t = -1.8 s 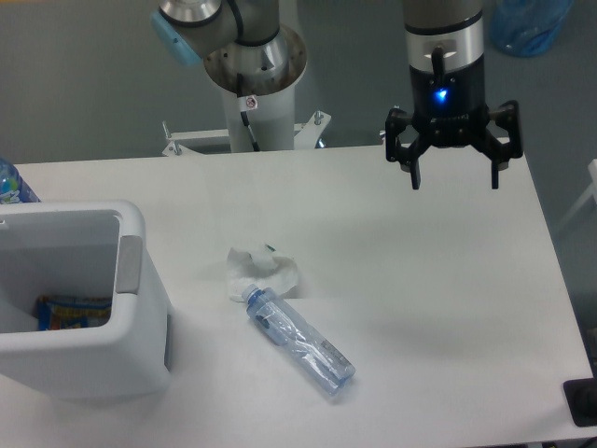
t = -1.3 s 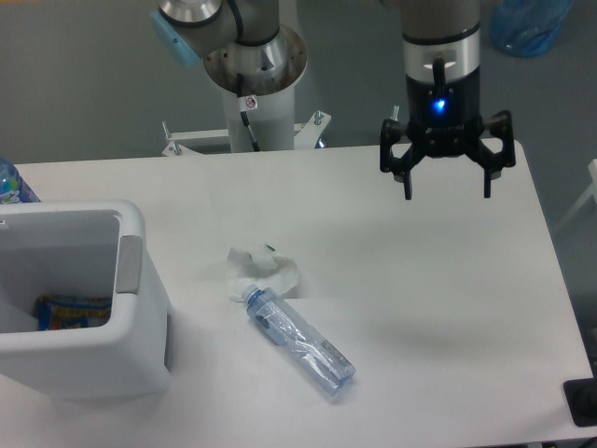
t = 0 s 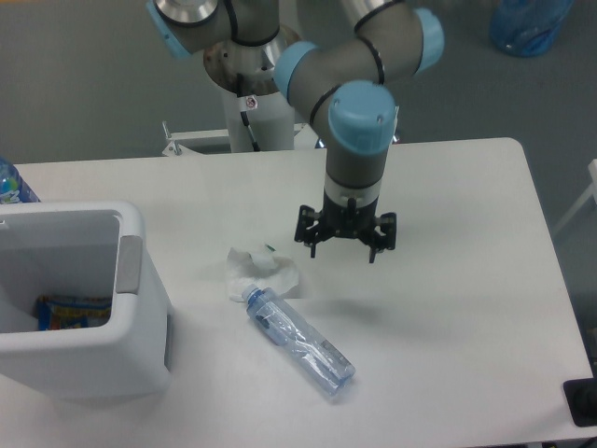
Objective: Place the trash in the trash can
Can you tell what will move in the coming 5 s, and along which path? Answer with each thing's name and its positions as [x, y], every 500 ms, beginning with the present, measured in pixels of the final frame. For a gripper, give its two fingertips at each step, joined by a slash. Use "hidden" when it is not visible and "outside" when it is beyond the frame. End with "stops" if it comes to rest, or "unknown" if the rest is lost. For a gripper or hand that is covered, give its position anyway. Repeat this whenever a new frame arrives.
crumpled white tissue: [262, 273] [262, 273] [262, 273] [262, 273] [262, 272] [263, 271] [268, 268] [255, 269] [241, 270] [133, 260] [47, 250]
gripper: [370, 258]/[316, 253] [344, 274]/[294, 266] [330, 276]/[287, 270] [322, 273]/[284, 268] [301, 273]/[296, 272] [300, 274]/[300, 274] [318, 268]/[318, 268] [354, 276]/[354, 276] [326, 278]/[326, 278] [217, 262]/[217, 262] [118, 262]/[118, 262]

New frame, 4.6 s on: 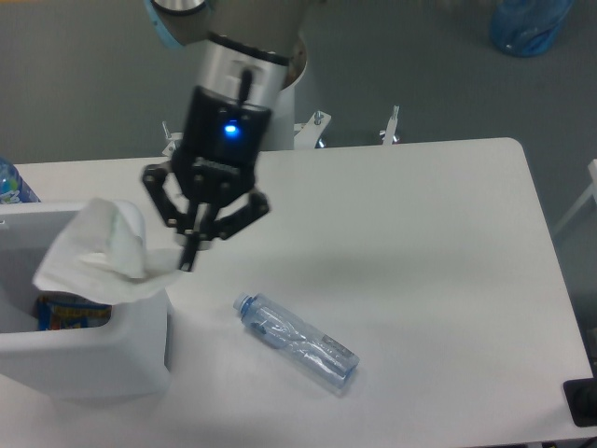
crumpled white tissue: [103, 257] [53, 265] [75, 316] stops
gripper: [188, 263]/[188, 263] [107, 262]/[105, 261] [140, 264]/[59, 239] [200, 264]/[122, 253] [309, 277]/[242, 287] [370, 299]/[313, 322] [375, 336]/[327, 364] [375, 347]/[331, 377] [370, 350]/[328, 379] [370, 352]/[331, 384] [357, 356]/[321, 385]

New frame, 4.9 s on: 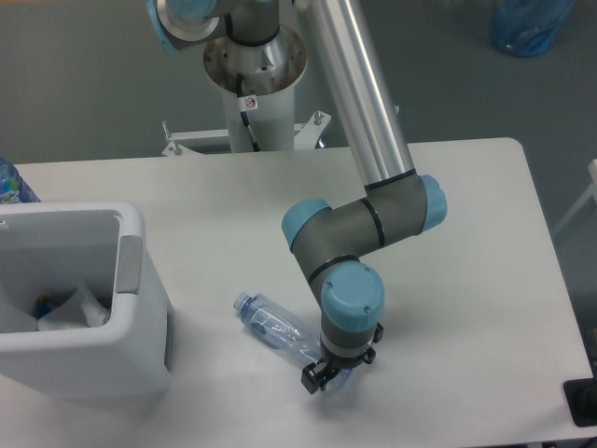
clear plastic bottle: [298, 343] [303, 329] [302, 329] [301, 326] [324, 335] [334, 344] [281, 333] [188, 313] [116, 302] [54, 295] [55, 296]
gripper: [362, 354]/[323, 385] [351, 361]/[324, 381] [349, 361]/[325, 380] [348, 357]/[325, 375] [372, 363]/[345, 382] [398, 383]/[360, 401] [344, 363]/[295, 372] [225, 338]/[169, 343] [127, 337]/[66, 337] [66, 327]/[8, 323] [60, 330]/outside

